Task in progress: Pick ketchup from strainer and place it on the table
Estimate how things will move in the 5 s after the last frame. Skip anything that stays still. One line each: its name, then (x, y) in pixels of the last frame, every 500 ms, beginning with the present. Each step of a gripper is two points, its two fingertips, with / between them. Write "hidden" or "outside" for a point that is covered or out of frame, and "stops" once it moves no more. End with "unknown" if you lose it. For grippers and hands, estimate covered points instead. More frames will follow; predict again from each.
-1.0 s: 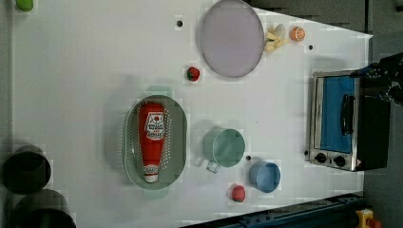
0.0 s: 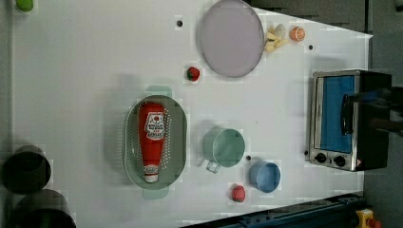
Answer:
red ketchup bottle: (152, 139) (152, 139) (152, 139) (152, 139) (152, 139) (154, 140) (160, 142) (168, 144) (197, 138) (237, 122) (301, 93)
black robot gripper: (349, 98)/(370, 123) (260, 132)/(286, 148) (177, 162)/(207, 170) (158, 154)/(185, 159) (145, 149)/(168, 151) (144, 147)/(164, 150) (148, 146)/(169, 149) (156, 145)/(176, 147) (185, 138)/(207, 141) (226, 123)/(248, 126) (291, 93)/(312, 96)

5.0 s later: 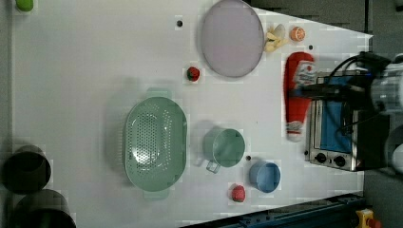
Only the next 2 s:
red ketchup bottle: (298, 93) (330, 98) (301, 110) (272, 119) (256, 121)
black robot gripper: (288, 93)/(309, 96) (323, 95)/(341, 98) (296, 107)/(311, 111) (273, 115)/(289, 120) (264, 117)/(282, 123)

